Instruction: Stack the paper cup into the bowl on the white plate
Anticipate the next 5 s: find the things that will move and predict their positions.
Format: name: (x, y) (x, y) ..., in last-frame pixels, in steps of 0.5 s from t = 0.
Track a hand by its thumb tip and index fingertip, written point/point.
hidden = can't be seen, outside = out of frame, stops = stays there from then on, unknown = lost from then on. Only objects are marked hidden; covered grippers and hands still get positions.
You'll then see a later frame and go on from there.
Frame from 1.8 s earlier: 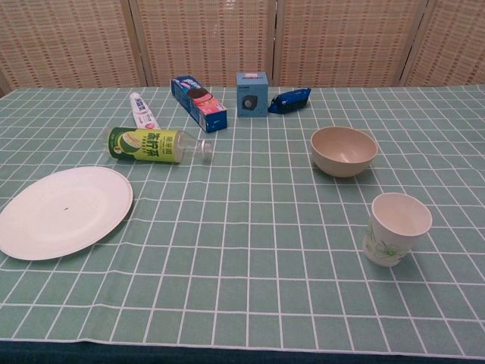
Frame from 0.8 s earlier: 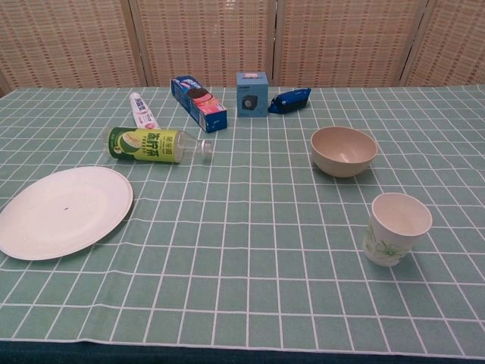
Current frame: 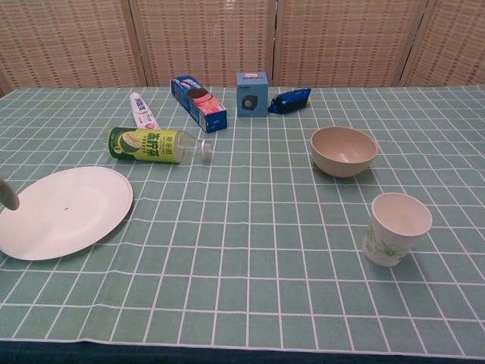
white plate: (65, 212) (65, 212) (65, 212) (67, 210) (74, 203) (81, 198) (82, 191) (104, 173) (175, 195) (209, 201) (213, 204)
left robot hand: (0, 254)/(14, 207) (0, 256)/(23, 223) (4, 257)/(32, 231) (15, 254)/(39, 229) (29, 244)/(40, 227) (37, 234)/(38, 226) (35, 217)/(34, 211) (43, 197)/(42, 190) (118, 212)/(117, 206) (158, 217)/(160, 211) (147, 219)/(170, 182)

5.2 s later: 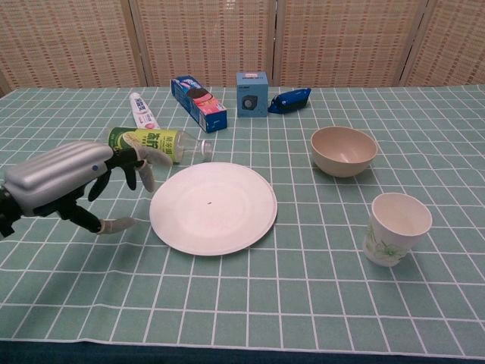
beige bowl: (343, 152) (343, 152) (343, 152) (343, 152) (341, 150) (331, 145) (302, 136) (214, 158) (213, 180) (217, 184) (218, 186)
left robot hand: (135, 221)/(171, 163) (27, 177)/(60, 115) outside outside outside outside outside outside outside outside outside
right robot hand: outside outside (443, 144)/(397, 101) (408, 159)/(375, 128) (369, 167)/(354, 150) (347, 162)/(342, 152) (321, 152)/(318, 140) (239, 171)/(233, 161) (238, 193)/(232, 185) (257, 174)/(210, 135) (337, 175)/(262, 105)

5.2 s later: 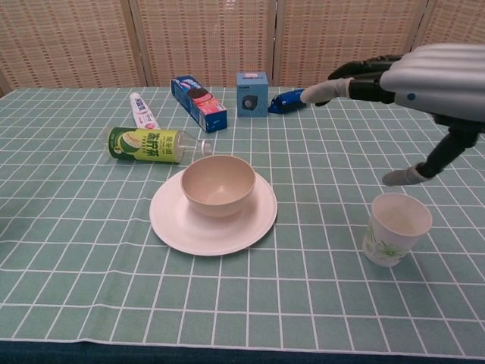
white paper cup with green print: (396, 229) (396, 229) (396, 229) (393, 227) (355, 184) (275, 156) (234, 164) (216, 175) stops
right robot hand: (384, 180)/(302, 98) (452, 247)/(358, 158) (426, 261)/(340, 184) (407, 250)/(352, 208) (366, 204)/(323, 172) (280, 172)/(245, 143) (244, 178)/(206, 152) (240, 173)/(193, 136) (304, 136)/(254, 72) (383, 110)/(339, 33) outside

